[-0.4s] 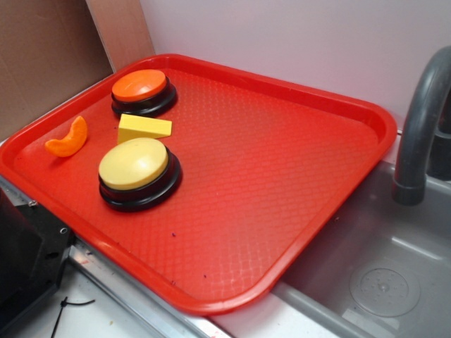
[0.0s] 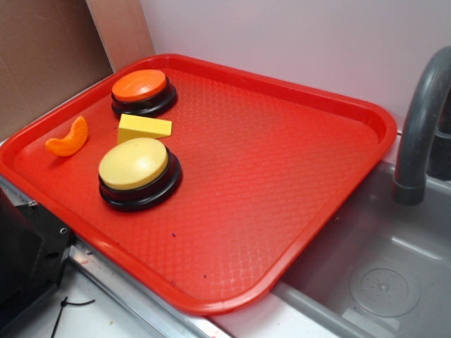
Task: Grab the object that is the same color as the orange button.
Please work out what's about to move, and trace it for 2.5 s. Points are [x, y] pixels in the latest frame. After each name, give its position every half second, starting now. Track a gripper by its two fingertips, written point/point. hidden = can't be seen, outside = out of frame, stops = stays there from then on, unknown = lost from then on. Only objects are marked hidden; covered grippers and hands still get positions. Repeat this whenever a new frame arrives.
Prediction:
robot's right gripper: outside [13, 23]/[48, 34] [36, 75]/[76, 89] [30, 119]/[75, 130] [52, 139]/[95, 146] [68, 145]/[99, 148]

